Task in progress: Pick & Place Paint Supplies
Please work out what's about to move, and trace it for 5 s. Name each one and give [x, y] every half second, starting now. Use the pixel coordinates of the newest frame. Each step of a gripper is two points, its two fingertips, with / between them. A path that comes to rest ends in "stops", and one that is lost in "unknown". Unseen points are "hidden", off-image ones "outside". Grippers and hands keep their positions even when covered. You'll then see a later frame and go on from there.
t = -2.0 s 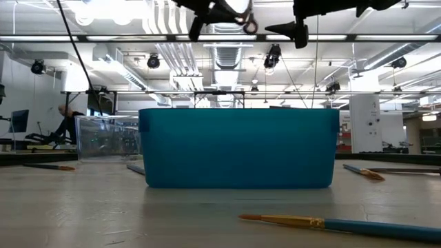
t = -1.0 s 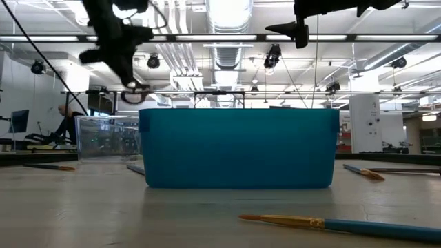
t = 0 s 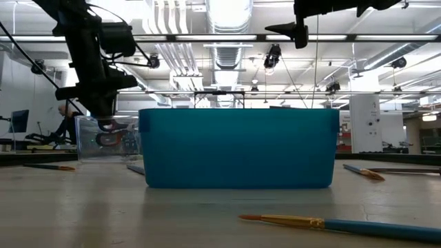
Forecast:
dark red-handled scissors: [109, 133] [111, 154] [112, 158] stops
pink-handled scissors: [415, 171] [415, 171] [415, 171] [415, 171] [415, 171] [415, 171] [415, 171] [415, 171] [415, 171] [415, 171] [410, 155]
robot's left gripper: [106, 125]/[108, 125] [102, 125]/[111, 124] [127, 96]/[135, 94] [148, 47]/[154, 42] [150, 41]/[156, 36] [151, 40]/[157, 35] stops
robot's right gripper: outside/[264, 27] outside/[264, 27] outside/[260, 22] [272, 21]/[283, 57] [375, 46]/[409, 80] outside outside outside outside outside outside

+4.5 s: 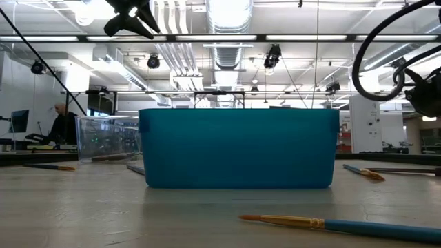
pink-handled scissors: [415, 171] [410, 155] [405, 138] [365, 40] [277, 12] [241, 6] [237, 5] [233, 4] [229, 3] [229, 2] [232, 1]
robot's left gripper: [153, 39]/[159, 33] [153, 39]/[159, 33] [154, 38]/[160, 32] [166, 23]/[169, 15] [178, 1]/outside outside outside outside outside outside outside
robot's right gripper: outside outside outside [362, 22]/[362, 22] [268, 7]/[268, 7] outside outside outside outside stops

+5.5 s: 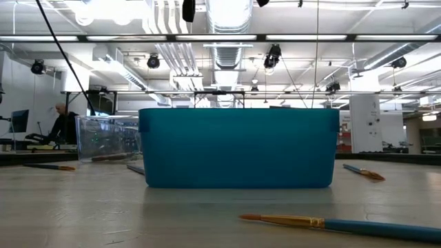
dark red-handled scissors: [112, 158] [112, 158] [112, 158] [112, 158] [112, 158] [116, 157] [120, 157] stops
pink-handled scissors: hidden [214, 3] [171, 37] [132, 86] [120, 127] [115, 139] [109, 151] [107, 156] stops
robot's left gripper: outside outside [169, 34]/[171, 33] [140, 89]/[142, 88] [132, 120]/[134, 120] [124, 130]/[127, 130] [127, 117]/[138, 116] [149, 62]/[159, 54] [149, 45]/[159, 36] [151, 44]/[160, 34] [152, 43]/[161, 32]
robot's right gripper: outside outside outside outside outside outside outside outside/[277, 7] [331, 28]/[362, 43] [348, 102]/[392, 113] [368, 149]/[402, 154]

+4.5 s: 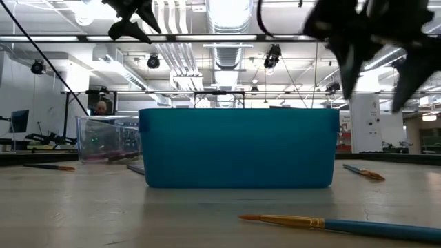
blue wide-tipped paintbrush: [363, 172] [363, 172] [363, 172] [364, 172] [365, 172] [365, 168] [358, 147] [338, 130] [299, 116] [260, 103] [244, 95]
robot's right gripper: [348, 102]/[392, 113] [368, 149]/[402, 154] [364, 160]/[382, 162] [360, 170]/[377, 174] [375, 176]/[392, 179] [383, 178]/[401, 181] [383, 178]/[383, 178] [356, 97]/[356, 97] [274, 55]/[274, 55] [256, 87]/[256, 87] [242, 70]/[242, 70]

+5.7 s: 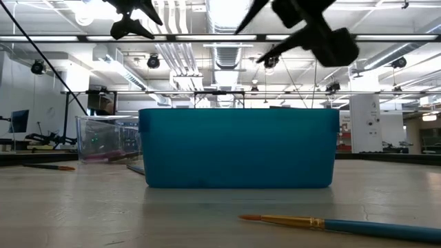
robot's right gripper: [236, 39]/[255, 63] [282, 67]/[300, 78] [281, 89]/[289, 96] [284, 115]/[275, 112] [274, 136]/[265, 133] [278, 148]/[271, 146] [276, 156]/[268, 154] [281, 164]/[273, 162] [293, 162]/[284, 162] [296, 162]/[287, 162] [296, 165]/[289, 164]

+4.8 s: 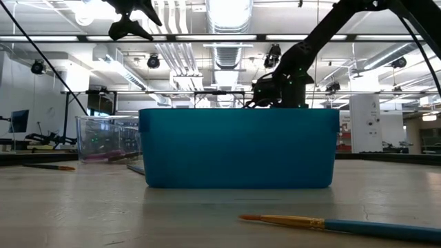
thin blue paintbrush: hidden hidden hidden hidden [313, 161] [308, 148] [300, 125] [292, 102] [268, 79] [245, 70] [230, 85]
robot's right gripper: [296, 163]/[287, 163] [294, 165]/[292, 165] [295, 166]/[295, 166] [298, 158]/[297, 158] [303, 160]/[303, 160] [318, 163]/[318, 163] [315, 152]/[315, 152] [300, 110]/[300, 110] [277, 67]/[277, 68] [249, 77]/[249, 78] [250, 94]/[249, 94]

